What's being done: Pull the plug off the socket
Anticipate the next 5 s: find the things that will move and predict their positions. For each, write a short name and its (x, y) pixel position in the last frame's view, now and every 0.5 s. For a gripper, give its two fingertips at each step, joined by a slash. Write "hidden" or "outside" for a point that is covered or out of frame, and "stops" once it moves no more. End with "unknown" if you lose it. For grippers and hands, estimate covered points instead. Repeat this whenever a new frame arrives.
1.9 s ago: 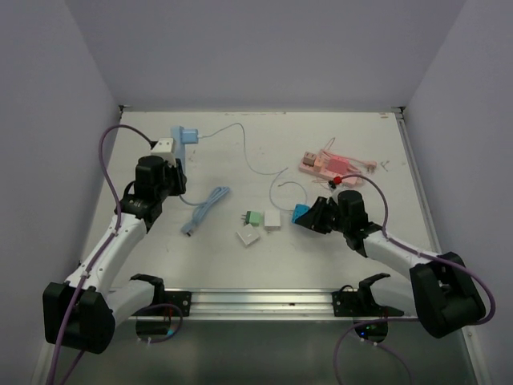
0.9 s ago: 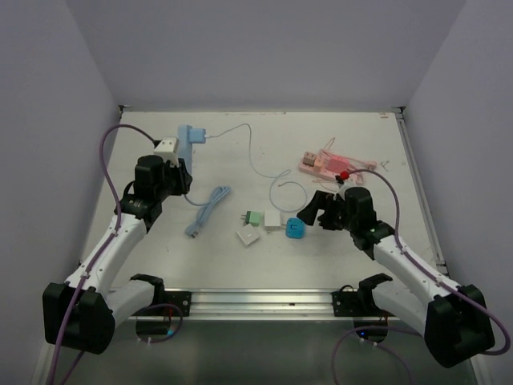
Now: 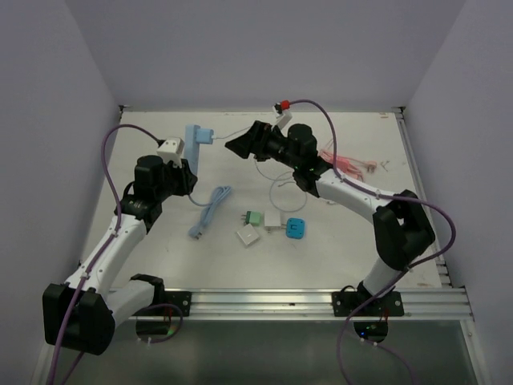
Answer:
light blue power strip: (192, 151) (195, 151) (198, 152) (199, 161) (200, 168) (203, 172) (186, 174) (175, 172) (175, 172) (175, 172) (171, 148)
light blue charger with cable: (205, 136) (209, 137) (212, 137) (212, 144) (214, 150) (217, 155) (224, 154) (233, 183) (242, 198) (251, 200) (253, 202)
robot's left gripper: (189, 176)/(196, 177) (192, 177)/(200, 178) (195, 176)/(203, 178) (193, 170)/(212, 174) (199, 163)/(212, 166) (204, 166)/(211, 167) (178, 169)/(186, 168) (173, 167)/(181, 166) (173, 167)/(181, 165) (173, 166)/(181, 165) (165, 142)/(173, 141)
robot's right gripper: (227, 145)/(241, 145) (207, 140)/(221, 141) (209, 137)/(214, 137) (210, 146)/(215, 147) (210, 152)/(215, 153) (214, 156)/(219, 156) (222, 154)/(227, 153) (232, 186)/(236, 185) (241, 203)/(245, 203) (251, 195)/(256, 196) (249, 201)/(263, 203)

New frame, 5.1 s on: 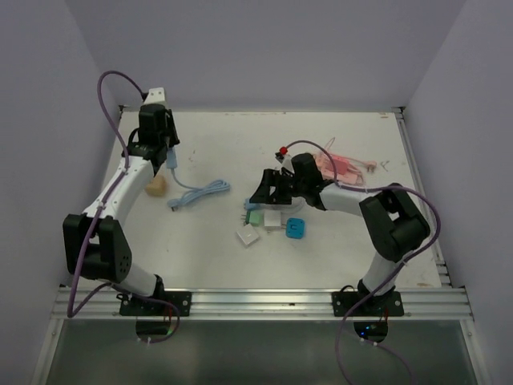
light blue power strip: (169, 139) (160, 115) (164, 132) (170, 149) stops
robot's left gripper: (164, 134)/(172, 132) (151, 112)/(159, 110) (159, 128)/(166, 127) (165, 152)/(180, 151) (157, 140)/(182, 136) (153, 146)/(180, 140) (163, 178)/(189, 174) stops
robot's right gripper: (251, 201)/(265, 201) (258, 202)/(274, 197) (258, 201)/(274, 196) (259, 202)/(275, 196) (269, 192)/(289, 186) (319, 162)/(344, 169) (345, 162)/(364, 175) (341, 164)/(353, 172) (311, 177)/(323, 182) (337, 160)/(354, 168) (347, 157)/(360, 167)

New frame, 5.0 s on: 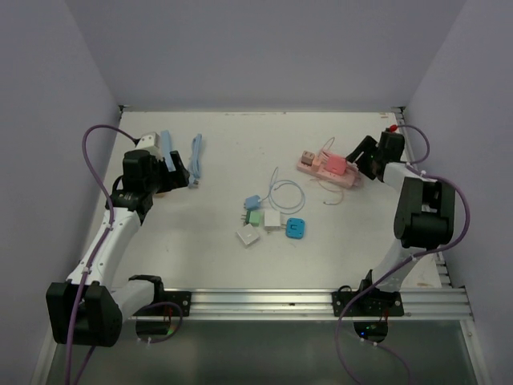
pink power strip: (325, 173) (320, 176) (311, 176) (311, 176) (310, 176) (310, 176) (309, 175) (310, 173) (318, 179) (318, 191) (316, 193)
pink square adapter: (335, 164) (329, 170) (317, 173) (317, 173) (317, 171) (317, 170) (317, 169) (318, 167) (325, 167) (327, 185) (321, 189)
brownish pink charger: (308, 158) (305, 156) (304, 152) (304, 151) (303, 151) (302, 151) (301, 149) (301, 148) (308, 154) (315, 165) (309, 167)
peach charger with cable: (317, 162) (313, 161) (306, 160) (306, 160) (306, 160) (306, 159) (304, 157) (304, 156) (313, 160) (317, 173) (310, 176)
robot's left gripper: (162, 178)/(188, 173) (163, 178)/(189, 174) (163, 179)/(189, 174) (164, 179)/(190, 175) (164, 180)/(190, 175) (165, 180)/(190, 175) (165, 180)/(191, 175) (167, 180)/(193, 176) (180, 181)/(205, 179) stops
robot's right gripper: (347, 158)/(359, 168) (339, 173)/(349, 180) (324, 181)/(335, 187) (316, 190)/(324, 192) (314, 190)/(329, 193) (314, 191)/(330, 193) (311, 193)/(326, 193) (313, 190)/(325, 190) (322, 183)/(335, 184) (320, 213)/(332, 215) (312, 213)/(330, 216)

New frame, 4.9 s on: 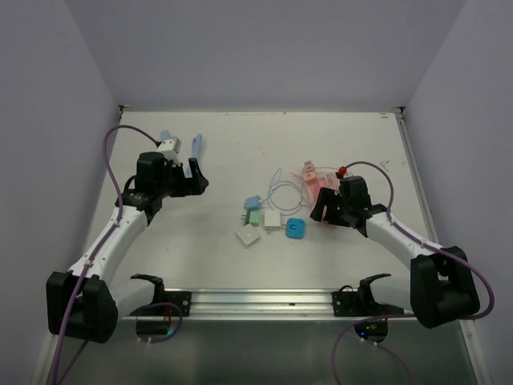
pink power strip: (316, 192) (315, 193) (315, 192) (314, 190) (317, 188) (331, 188) (331, 187) (332, 186) (343, 179) (344, 166) (338, 168)
pink square adapter: (321, 188) (321, 189) (321, 189) (320, 187) (317, 185) (322, 187) (319, 187) (318, 186) (328, 180) (329, 170) (324, 173)
brownish pink charger: (309, 167) (309, 167) (310, 165) (309, 162) (311, 162) (322, 165) (319, 165) (319, 164) (332, 155) (331, 141) (325, 144)
peach charger with cable: (310, 176) (310, 176) (311, 173) (310, 172) (310, 171) (320, 173) (319, 173) (320, 172) (332, 165) (332, 153) (326, 155)
robot's left gripper: (183, 184)/(207, 182) (183, 184)/(207, 182) (183, 183)/(207, 182) (183, 184)/(207, 183) (183, 185)/(207, 184) (183, 185)/(207, 184) (183, 185)/(207, 184) (183, 185)/(207, 184) (184, 185)/(209, 184) (199, 181)/(222, 181) (256, 180)/(278, 183)
robot's right gripper: (311, 215)/(329, 218) (323, 200)/(335, 204) (316, 208)/(327, 214) (313, 206)/(324, 212) (316, 204)/(321, 206) (330, 206)/(336, 208) (326, 204)/(333, 205) (323, 205)/(333, 207) (333, 203)/(340, 204) (334, 186)/(342, 188) (328, 194)/(335, 195)

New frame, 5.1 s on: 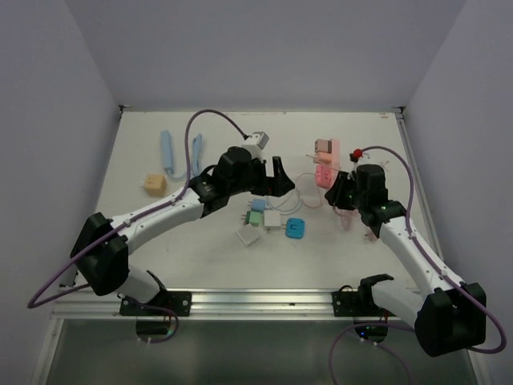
pink power strip: (336, 170) (330, 176) (326, 174) (323, 175) (322, 175) (322, 175) (338, 178) (328, 176) (326, 175) (322, 175) (314, 174)
pink square adapter: (323, 176) (320, 183) (316, 181) (311, 182) (308, 182) (303, 184) (284, 183) (244, 184) (244, 191) stops
brownish pink charger: (323, 146) (317, 152) (313, 151) (309, 152) (307, 152) (309, 153) (328, 155) (316, 153) (314, 151) (307, 152) (298, 152)
peach charger with cable: (325, 157) (318, 164) (315, 162) (311, 164) (309, 164) (310, 164) (328, 166) (316, 164) (314, 163) (309, 164) (300, 164)
robot's left gripper: (270, 182)/(293, 185) (301, 179)/(324, 181) (304, 179)/(322, 179) (305, 184)/(316, 183) (310, 184)/(313, 183) (304, 187)/(307, 185) (284, 185)/(287, 183) (246, 186)/(249, 184) (240, 192)/(250, 185) (234, 183)/(252, 175) (252, 163)/(271, 156)
robot's right gripper: (327, 195)/(334, 196) (322, 201)/(329, 201) (319, 199)/(326, 200) (316, 200)/(322, 201) (315, 200)/(321, 201) (318, 200)/(324, 200) (329, 201)/(336, 202) (320, 200)/(327, 200) (319, 198)/(325, 199) (316, 200)/(322, 200) (310, 198)/(316, 198)

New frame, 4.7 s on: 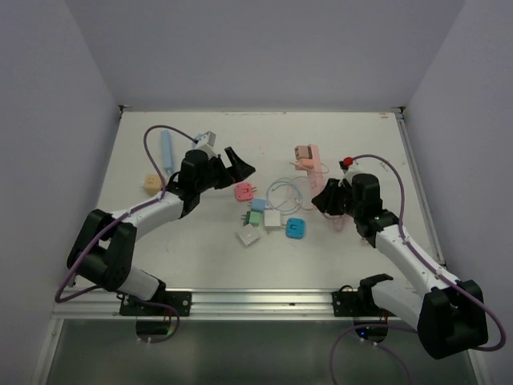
pink power strip: (318, 175) (310, 173) (307, 173) (306, 179) (304, 187) (307, 193) (306, 197) (319, 198) (324, 197) (322, 196) (320, 196)
brownish pink charger: (303, 152) (294, 152) (290, 152) (291, 157) (292, 163) (296, 169) (295, 173) (287, 171) (256, 174) (233, 197) (227, 211)
peach charger with cable: (305, 164) (297, 164) (293, 164) (293, 169) (294, 174) (297, 180) (296, 184) (311, 184) (317, 182) (313, 182) (311, 182)
robot's left gripper: (235, 176)/(254, 169) (263, 156)/(282, 149) (275, 157)/(292, 150) (284, 154)/(289, 152) (289, 163)/(294, 161) (296, 171)/(301, 169) (294, 173)/(300, 171) (284, 175)/(289, 173) (257, 167)/(263, 165) (230, 199)/(235, 196) (225, 210)/(231, 208)
robot's right gripper: (313, 200)/(320, 199) (307, 199)/(313, 198) (304, 199)/(310, 198) (303, 200)/(308, 199) (300, 198)/(309, 195) (298, 194)/(308, 192) (301, 195)/(307, 194) (305, 195)/(311, 195) (319, 195)/(326, 196) (315, 194)/(321, 194) (313, 193)/(319, 194)

